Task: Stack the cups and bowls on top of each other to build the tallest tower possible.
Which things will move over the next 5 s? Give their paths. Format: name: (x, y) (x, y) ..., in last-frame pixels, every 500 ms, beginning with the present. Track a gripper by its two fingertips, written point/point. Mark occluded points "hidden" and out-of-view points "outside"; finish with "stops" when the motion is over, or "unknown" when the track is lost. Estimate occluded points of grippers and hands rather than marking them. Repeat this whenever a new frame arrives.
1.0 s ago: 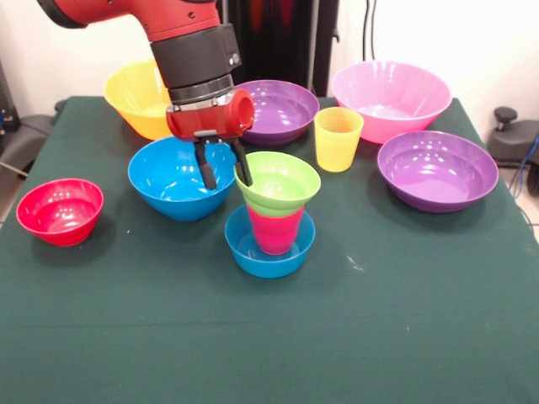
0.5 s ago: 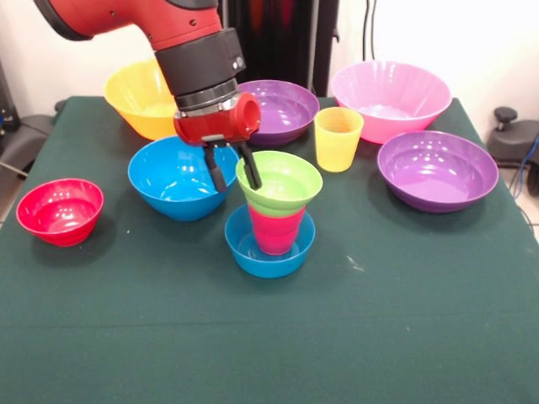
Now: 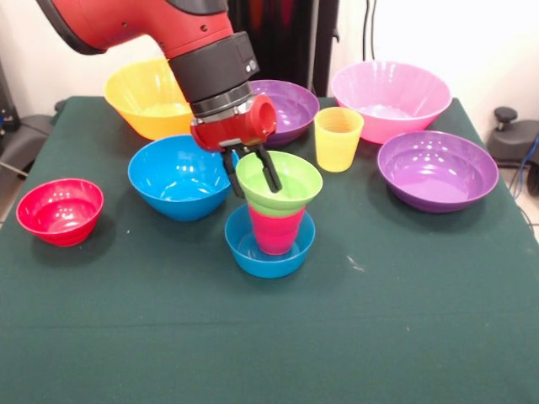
gripper: (274, 191)/(249, 195) (280, 191)/(254, 195) (280, 191)/(254, 195) (271, 181)/(245, 186) (249, 153)/(220, 156) (232, 136)/(201, 138) (203, 126)/(172, 126) (179, 123)/(149, 122) (169, 111)/(139, 108) (152, 109)/(123, 104) (144, 110)/(115, 105)

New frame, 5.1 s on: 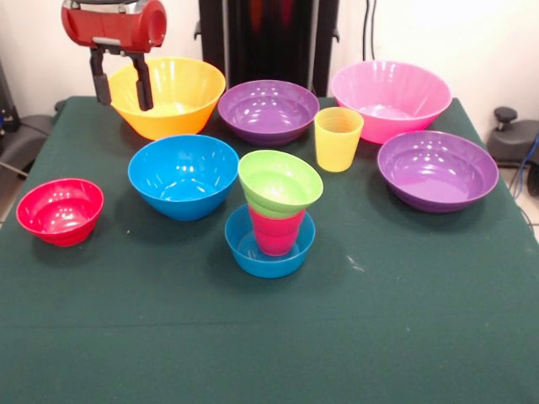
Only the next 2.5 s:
gripper: (144, 110)/(115, 105) (150, 108)/(120, 103) (153, 102)/(127, 94) (126, 104)/(105, 91) (98, 119)/(80, 106) (119, 112)/(93, 100)

